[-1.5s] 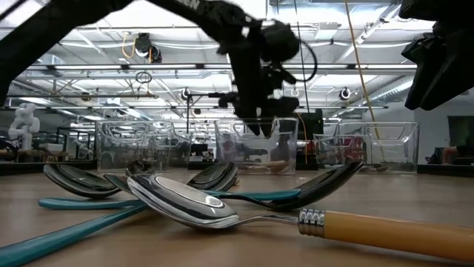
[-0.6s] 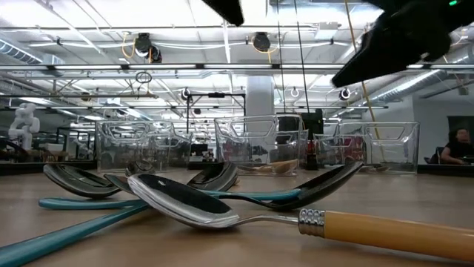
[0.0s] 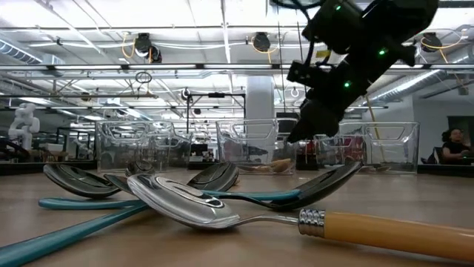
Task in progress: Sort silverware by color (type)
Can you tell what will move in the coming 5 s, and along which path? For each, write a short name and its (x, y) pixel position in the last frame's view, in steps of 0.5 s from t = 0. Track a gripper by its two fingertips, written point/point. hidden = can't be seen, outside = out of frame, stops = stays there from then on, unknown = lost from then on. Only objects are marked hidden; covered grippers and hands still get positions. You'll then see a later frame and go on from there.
silver spoon with wooden handle: (304, 220) (304, 220) (304, 220) (304, 220) (304, 220) (304, 220) (304, 220) (304, 220) (305, 217) (306, 214) (307, 210)
robot's left gripper: outside (212, 19)/(217, 18) (226, 22)/(231, 22) (253, 17)/(261, 15) outside (360, 8)/outside (372, 116)/(385, 109) (337, 193)/(339, 221) (324, 246)/outside outside (321, 219)/(321, 224)
robot's right gripper: (289, 145)/(289, 145) (295, 147)/(295, 147) (290, 144)/(290, 144) (290, 139)/(290, 138) (304, 126)/(304, 126) (362, 90)/(362, 90) (375, 87)/(375, 87) (373, 87)/(372, 87) stops

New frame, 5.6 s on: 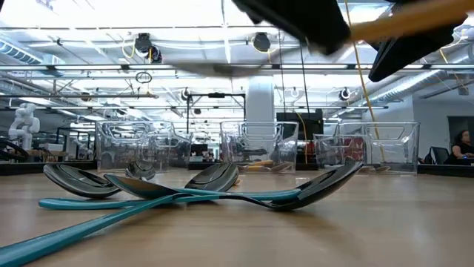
silver spoon with wooden handle: (330, 42) hidden hidden hidden hidden hidden hidden hidden (247, 90) (250, 121) (253, 125)
robot's left gripper: (336, 51)/(336, 48) outside outside outside outside outside (262, 10)/(263, 10) (254, 62)/(255, 62) (248, 92)/(249, 91) (249, 121)/(252, 120) (255, 125)/(259, 124)
robot's right gripper: (370, 87)/(370, 87) (375, 92)/(375, 92) (380, 97)/(380, 97) (393, 93)/(393, 93) (410, 90)/(410, 90) (420, 87)/(420, 87) (418, 87)/(417, 87) (423, 84)/(423, 84) (413, 81)/(412, 81) (393, 73)/(392, 73) (371, 69)/(371, 69)

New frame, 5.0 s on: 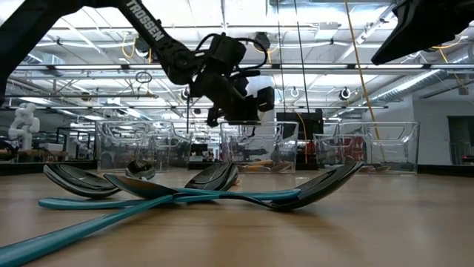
silver spoon with wooden handle: (253, 125) (250, 159) (247, 164) stops
dark spoon with teal handle: (167, 188) (167, 188) (167, 188) (167, 188) (167, 188) (167, 188) (167, 188) (167, 188) (167, 188) (171, 187) (177, 186)
robot's left gripper: (255, 125)/(259, 124) (256, 124)/(263, 122) (262, 119)/(272, 117) (271, 97)/(281, 95) (257, 100)/(264, 101) (230, 87)/(233, 88) (171, 72)/(156, 68) (127, 134)/(102, 138) (137, 168)/(117, 175) (154, 182)/(136, 187) (158, 207)/(149, 212)
robot's right gripper: (371, 69)/(371, 69) (369, 69)/(369, 69) (369, 69)/(369, 69) (368, 69)/(368, 69) (366, 76)/(366, 76) (367, 51)/(366, 51) (340, 68)/(339, 68) (327, 67)/(326, 67) (328, 70)/(327, 71) (330, 73)/(329, 73) (332, 77)/(332, 78)

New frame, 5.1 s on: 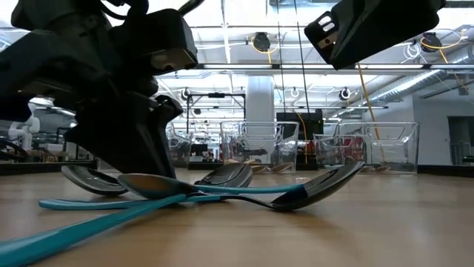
dark spoon with teal handle: (179, 186) (177, 187) (160, 157) (170, 74) (176, 24) (168, 13) (160, 1) (153, 32) (145, 64) (142, 94) (140, 124)
robot's left gripper: (157, 210)/(149, 214) (154, 206)/(153, 207) (158, 165)/(157, 166) (185, 80)/(184, 80) (191, 26)/(191, 26) outside outside (144, 40)/(144, 40) (149, 65)/(149, 65) (149, 94)/(150, 94) (153, 129)/(153, 129)
robot's right gripper: (333, 78)/(332, 78) (334, 80)/(333, 80) (337, 85)/(336, 85) (347, 98)/(346, 99) (356, 109)/(356, 109) (356, 109)/(356, 109) (356, 109)/(356, 109) (352, 110)/(351, 110) (336, 110)/(335, 110) (334, 109)/(333, 109) (331, 106)/(330, 106)

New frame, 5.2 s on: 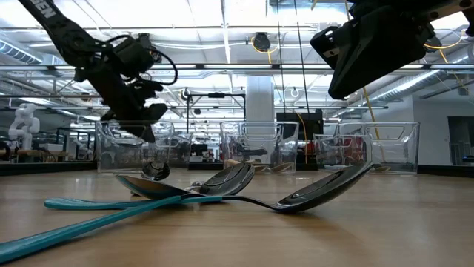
dark spoon with teal handle: (139, 136) (139, 140) (141, 147) (146, 158) (150, 165) stops
robot's left gripper: (152, 140)/(152, 140) (151, 147)/(152, 147) (150, 147)/(152, 147) (150, 147)/(152, 147) (161, 117)/(163, 117) (165, 89)/(166, 88) (140, 76)/(136, 74) (135, 106)/(118, 107) (143, 137)/(119, 144) (151, 145)/(128, 152) (168, 178)/(144, 184)
robot's right gripper: (331, 106)/(330, 106) (330, 106)/(330, 106) (330, 106)/(330, 106) (330, 106)/(330, 106) (331, 106)/(330, 106) (317, 89)/(316, 89) (302, 91)/(302, 91) (298, 124)/(297, 125) (293, 137)/(293, 137) (295, 142)/(295, 142) (303, 157)/(303, 157)

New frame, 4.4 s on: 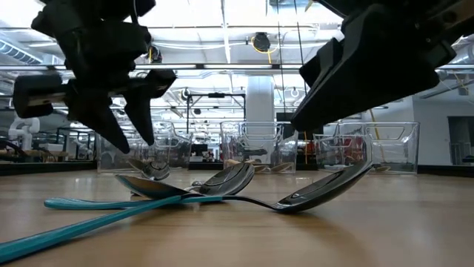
dark spoon with teal handle: (150, 179) (150, 179) (150, 179) (146, 179) (158, 161) (183, 130) (193, 83) (185, 35) (179, 25) (178, 42) (171, 83)
silver spoon with wooden handle: (174, 187) (174, 187) (174, 187) (174, 187) (178, 187) (185, 187) stops
robot's left gripper: (152, 144)/(129, 151) (167, 171)/(143, 178) (163, 184)/(142, 189) (152, 189)/(146, 190) (162, 177)/(162, 177) (181, 144)/(180, 145) (187, 100)/(187, 100) (189, 34)/(189, 34) (189, 14)/(189, 14) (184, 41)/(184, 41) (175, 84)/(175, 84)
robot's right gripper: (294, 141)/(294, 141) (301, 155)/(300, 155) (308, 163)/(308, 163) (307, 162)/(306, 161) (307, 161)/(306, 161) (307, 161)/(306, 161) (311, 163)/(310, 163) (326, 165)/(325, 165) (331, 173)/(330, 173) (332, 176)/(331, 175) (306, 170)/(305, 170)

